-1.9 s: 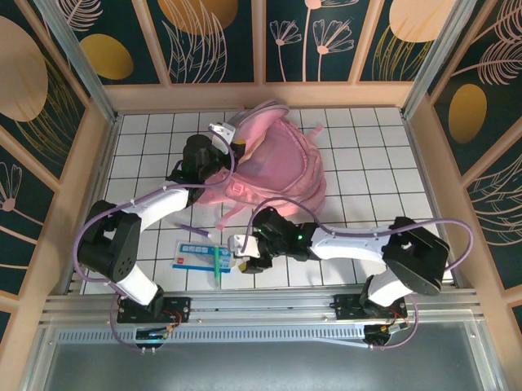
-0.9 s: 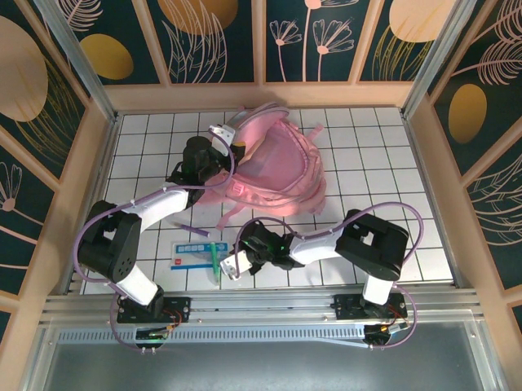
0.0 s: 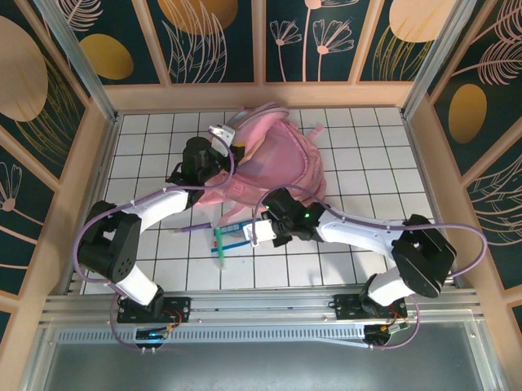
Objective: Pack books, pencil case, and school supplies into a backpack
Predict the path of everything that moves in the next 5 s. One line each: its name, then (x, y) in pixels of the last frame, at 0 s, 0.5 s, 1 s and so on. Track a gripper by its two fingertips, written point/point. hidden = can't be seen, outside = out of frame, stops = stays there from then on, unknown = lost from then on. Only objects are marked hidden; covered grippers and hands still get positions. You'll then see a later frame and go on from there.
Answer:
pink backpack: (269, 161) (266, 164) (260, 167) (260, 168) (260, 167) (261, 167) stops
blue and white flat pencil case: (238, 235) (263, 226) (286, 211) (279, 174) (277, 150) (277, 155) (280, 152) (277, 143) (269, 162) stops
green highlighter pen: (219, 248) hidden hidden hidden (69, 274) stops
robot's left gripper: (229, 136)/(233, 137) (225, 142)/(228, 144) (220, 145)/(223, 146) (223, 142)/(227, 143) (225, 139)/(228, 140) (225, 137)/(229, 138) stops
robot's right gripper: (262, 227)/(262, 227) (280, 220)/(280, 220) (302, 190)/(302, 190) (298, 144)/(298, 144) (298, 136)/(299, 136) (305, 147)/(305, 147) (302, 143)/(302, 143) (302, 118)/(303, 118) (254, 183)/(264, 172) (284, 161)/(294, 165) (273, 174)/(280, 179)

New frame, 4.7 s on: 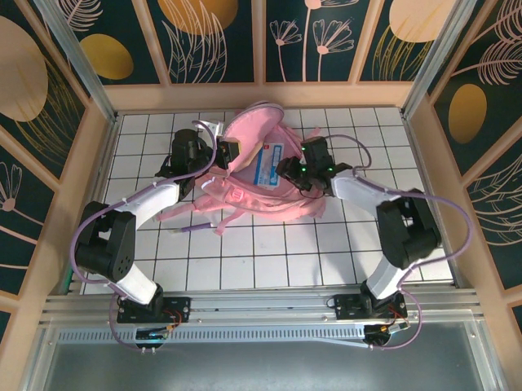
pink backpack: (264, 165) (265, 165) (265, 166) (266, 167) (266, 167) (266, 167) (268, 164) (275, 163) (281, 167) stops
robot's left gripper: (228, 136)/(231, 136) (228, 135)/(231, 136) (230, 136)/(233, 136) (222, 136)/(242, 148) (206, 153)/(218, 178) (208, 162)/(209, 181) (222, 165)/(222, 166) (237, 172)/(237, 173) (244, 178)/(244, 178) (244, 177)/(244, 177) (253, 174)/(253, 174)
robot's right gripper: (278, 169)/(288, 175) (262, 173)/(264, 175) (266, 163)/(266, 163) (291, 151)/(299, 158) (321, 164)/(332, 171) (311, 176)/(321, 182) (307, 178)/(317, 183) (278, 186)/(288, 187) (257, 179)/(269, 177) (257, 175)/(268, 174) (279, 168)/(279, 168)

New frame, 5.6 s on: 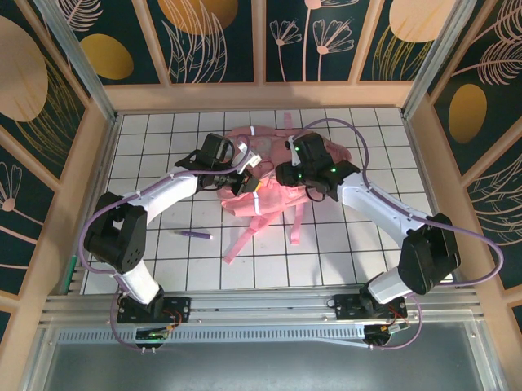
pink backpack: (282, 169) (282, 169) (283, 170) (283, 171) (281, 169) (279, 169) (278, 167) (280, 162) (281, 157) stops
purple highlighter pen: (193, 234) (193, 234) (193, 234) (193, 234) (193, 234) (193, 234) (192, 232) (186, 225) (180, 218) (169, 214) hidden
robot's left gripper: (254, 177)/(254, 177) (255, 178)/(255, 178) (255, 178)/(255, 178) (256, 179)/(256, 179) (254, 179)/(254, 179) (252, 178)/(252, 178) (249, 176)/(249, 177) (235, 146)/(240, 161) (253, 177)/(253, 195) (253, 152)/(257, 170) (243, 154)/(249, 172)
robot's right gripper: (279, 171)/(290, 168) (271, 178)/(282, 176) (269, 180)/(281, 178) (278, 181)/(282, 181) (281, 181)/(281, 181) (295, 181)/(295, 181) (313, 185)/(314, 185) (296, 190)/(296, 190) (284, 195)/(286, 195) (302, 180)/(312, 181) (299, 182)/(313, 182)

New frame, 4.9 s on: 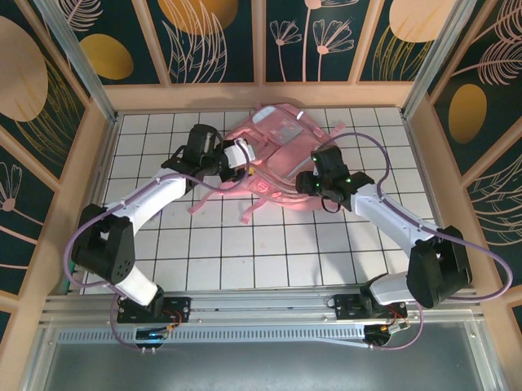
robot's left gripper: (237, 144)/(245, 161) (259, 165)/(266, 178) (249, 187)/(262, 180) (247, 181)/(257, 170) (248, 170)/(254, 162) (252, 165)/(252, 165) (251, 165)/(251, 165) (256, 166)/(256, 166) (255, 164)/(255, 164) (252, 165)/(252, 165) (247, 153)/(248, 153)
robot's right gripper: (300, 180)/(314, 180) (292, 186)/(306, 186) (290, 183)/(305, 182) (291, 187)/(305, 186) (285, 188)/(299, 188) (278, 192)/(294, 196) (274, 188)/(291, 190) (278, 195)/(290, 199) (287, 193)/(288, 193) (295, 192)/(295, 192) (295, 190)/(295, 190)

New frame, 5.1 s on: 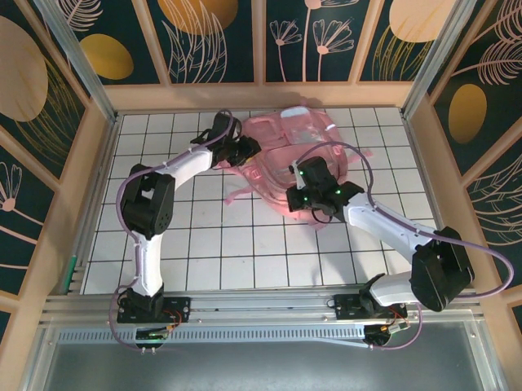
pink backpack: (293, 162) (295, 163) (294, 164) (294, 164) (296, 162) (298, 163) (299, 169) (299, 171) (299, 171) (303, 172) (304, 172)
robot's left gripper: (244, 150)/(250, 144) (242, 170)/(252, 161) (255, 178)/(264, 170) (258, 179)/(263, 174) (262, 174)/(263, 174) (267, 166)/(267, 166) (261, 174)/(268, 168) (256, 176)/(263, 170) (257, 176)/(262, 172) (264, 172)/(264, 172) (266, 162)/(266, 162)
robot's right gripper: (289, 193)/(289, 193) (277, 198)/(286, 195) (297, 189)/(309, 186) (301, 184)/(310, 182) (301, 183)/(312, 181) (293, 191)/(306, 187) (292, 210)/(293, 210) (290, 212)/(290, 212) (290, 211)/(290, 211) (290, 209)/(295, 207) (295, 203)/(306, 201)

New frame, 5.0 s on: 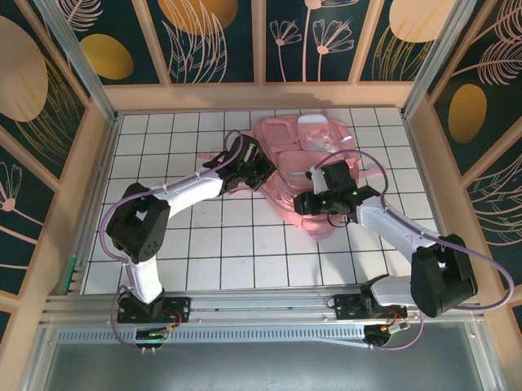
pink backpack: (304, 172) (304, 172) (303, 169) (300, 172) (298, 177) stops
robot's left gripper: (266, 162)/(266, 162) (267, 160)/(267, 160) (267, 160)/(267, 160) (258, 161)/(258, 161) (253, 162)/(256, 159) (251, 179)/(258, 172) (246, 188)/(253, 180) stops
robot's right gripper: (296, 203)/(306, 201) (294, 201)/(305, 198) (296, 199)/(297, 199) (296, 196)/(296, 196) (282, 203)/(282, 203) (274, 209)/(274, 209) (275, 207)/(275, 207) (274, 210)/(274, 210) (271, 213)/(274, 212) (269, 217)/(274, 214) (268, 213)/(268, 213)

